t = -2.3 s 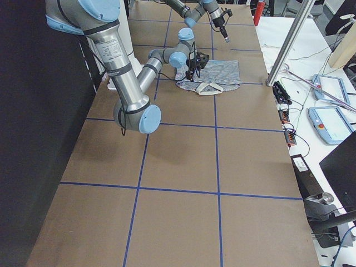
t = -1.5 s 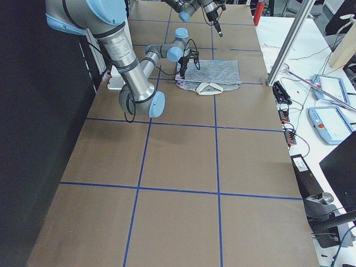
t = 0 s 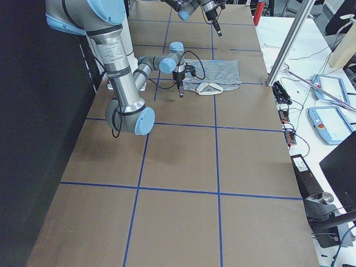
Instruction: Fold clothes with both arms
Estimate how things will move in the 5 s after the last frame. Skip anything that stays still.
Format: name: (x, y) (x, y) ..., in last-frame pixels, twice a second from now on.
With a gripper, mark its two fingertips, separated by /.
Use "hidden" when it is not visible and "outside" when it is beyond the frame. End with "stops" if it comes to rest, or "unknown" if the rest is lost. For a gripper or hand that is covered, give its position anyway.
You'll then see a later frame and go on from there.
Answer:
robot's right gripper: (179, 89)/(182, 97) (183, 79)/(185, 87) (180, 76)/(181, 83) (179, 77)/(180, 83) (179, 80)/(179, 81) (181, 81)/(181, 81) (178, 86)/(178, 86) (181, 84)/(181, 90) (190, 80)/(191, 89) (194, 81)/(195, 89) (195, 83)/(196, 91)

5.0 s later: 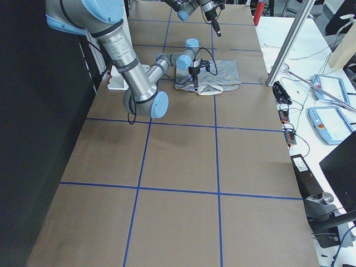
robot's right gripper: (195, 83)/(196, 91) (200, 90)/(202, 98) (207, 83)/(209, 91) (212, 80)/(213, 88) (209, 81)/(210, 89) (210, 84)/(212, 92) (217, 94)/(220, 102) (220, 85)/(222, 94) (208, 77)/(206, 87) (195, 78)/(188, 86) (189, 80)/(182, 88)

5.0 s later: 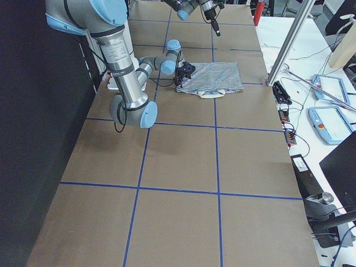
robot's left gripper: (218, 37)/(219, 37) (218, 36)/(219, 37) (218, 36)/(219, 37) (218, 36)/(219, 37) (218, 36)/(219, 37) (217, 36)/(218, 36) (203, 41)/(204, 41) (186, 55)/(188, 56) (177, 61)/(179, 63) (175, 63)/(176, 65) (175, 64)/(176, 65)
robot's right gripper: (189, 80)/(182, 88) (189, 82)/(181, 90) (188, 85)/(182, 91) (188, 85)/(182, 91) (186, 87)/(183, 89) (185, 86)/(184, 86) (181, 83)/(180, 83) stops

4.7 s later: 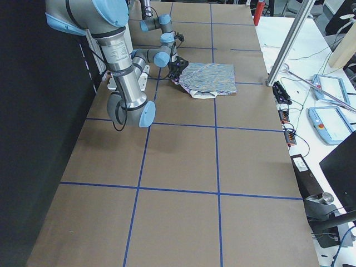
striped shirt with white collar: (205, 78) (204, 79) (204, 79) (206, 80) (208, 81) (209, 81) (211, 81) stops
robot's left gripper: (175, 64)/(176, 65) (175, 64)/(175, 64) (171, 57)/(172, 57) (183, 50)/(184, 50) (201, 51)/(201, 51) (215, 61)/(215, 61) (230, 55)/(232, 56) (221, 57)/(223, 58) (213, 69)/(213, 69) (218, 76)/(218, 76) (232, 69)/(232, 69)
robot's right gripper: (179, 82)/(178, 82) (179, 81)/(178, 82) (172, 80)/(172, 80) (187, 74)/(186, 75) (206, 74)/(205, 74) (223, 81)/(222, 81) (238, 77)/(232, 83) (238, 74)/(229, 83) (236, 75)/(228, 84) (235, 77)/(227, 86) (232, 79)/(224, 88)

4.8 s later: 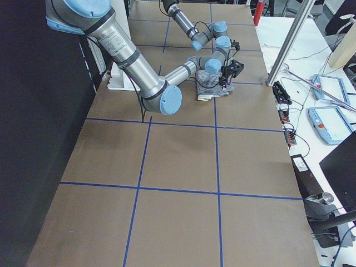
robot's left gripper: (228, 73)/(228, 73) (233, 63)/(233, 63) (222, 69)/(222, 69) (217, 69)/(218, 69) (217, 70)/(217, 70) (225, 67)/(225, 67) (237, 56)/(237, 56) (238, 49)/(238, 49) (237, 48)/(237, 48) (233, 46)/(233, 46) (230, 44)/(230, 44)
robot's right gripper: (233, 78)/(225, 87) (229, 79)/(221, 88) (227, 78)/(219, 87) (227, 78)/(219, 87) (225, 78)/(217, 87) (223, 79)/(216, 87) (221, 79)/(213, 88) (217, 81)/(213, 85) (217, 81)/(217, 81) (229, 83)/(229, 83) (245, 87)/(245, 87)

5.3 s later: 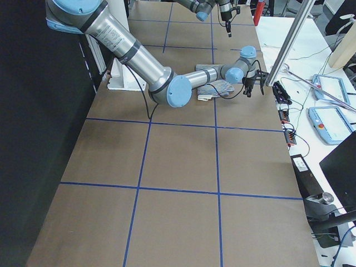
robot's left gripper: (230, 38)/(230, 38) (234, 14)/(233, 14) outside outside outside outside outside outside stops
robot's right gripper: (249, 97)/(249, 97) (246, 129)/(246, 129) (227, 165)/(227, 165) (217, 168)/(219, 180) (213, 164)/(215, 182) (209, 164)/(210, 183) (208, 163)/(210, 181) (206, 164)/(208, 182) stops

